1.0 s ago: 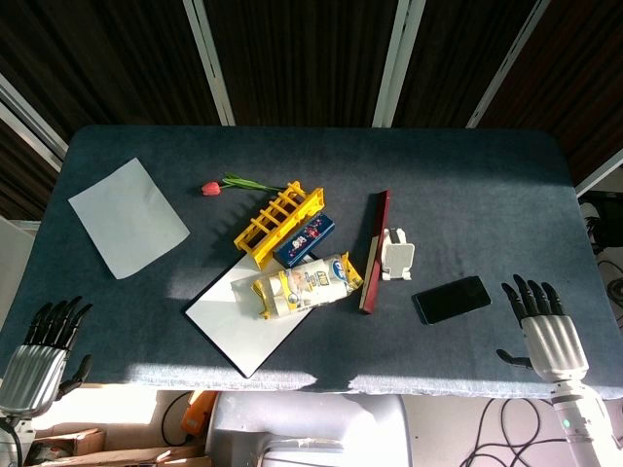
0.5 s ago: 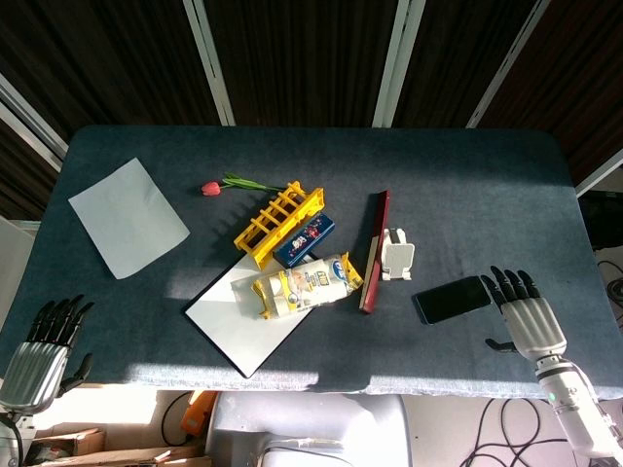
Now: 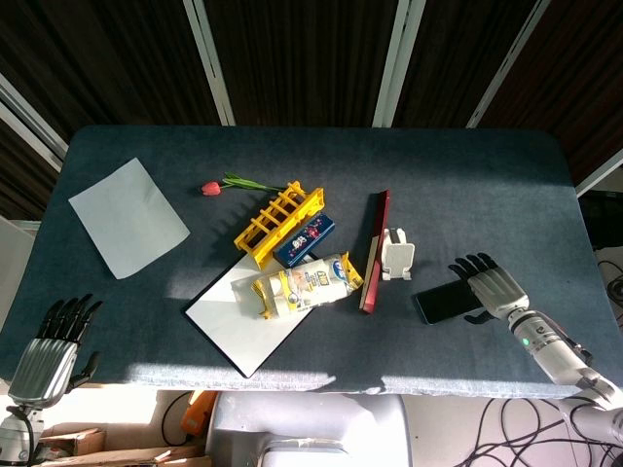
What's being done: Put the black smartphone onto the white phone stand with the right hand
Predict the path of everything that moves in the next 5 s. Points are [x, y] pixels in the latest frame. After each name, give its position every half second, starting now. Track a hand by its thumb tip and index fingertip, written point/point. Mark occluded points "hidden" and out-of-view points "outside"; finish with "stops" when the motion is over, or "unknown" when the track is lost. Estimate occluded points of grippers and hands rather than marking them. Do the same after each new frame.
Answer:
black smartphone: [452, 300] [452, 300] [453, 297] [454, 299] [452, 300] [457, 285] [437, 249] [401, 236] [410, 242] stops
right hand: [464, 317]/[449, 267] [455, 317]/[442, 268] [454, 314]/[441, 276] [455, 316]/[442, 279] [452, 318]/[442, 279] [457, 303]/[444, 269] [445, 266]/[425, 235] [414, 246]/[406, 215] [422, 251]/[413, 221] [421, 252]/[411, 223] [421, 251]/[408, 222]

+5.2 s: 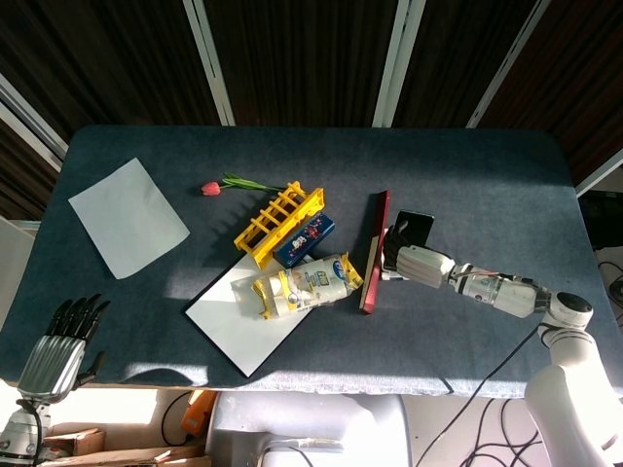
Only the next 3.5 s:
right hand: [421, 250]/[407, 222] [420, 253]/[402, 225] [420, 254]/[395, 225] [421, 254]/[388, 225] [421, 255]/[383, 226] [422, 258]/[375, 229] [422, 264]/[378, 229] [455, 293]/[437, 242]

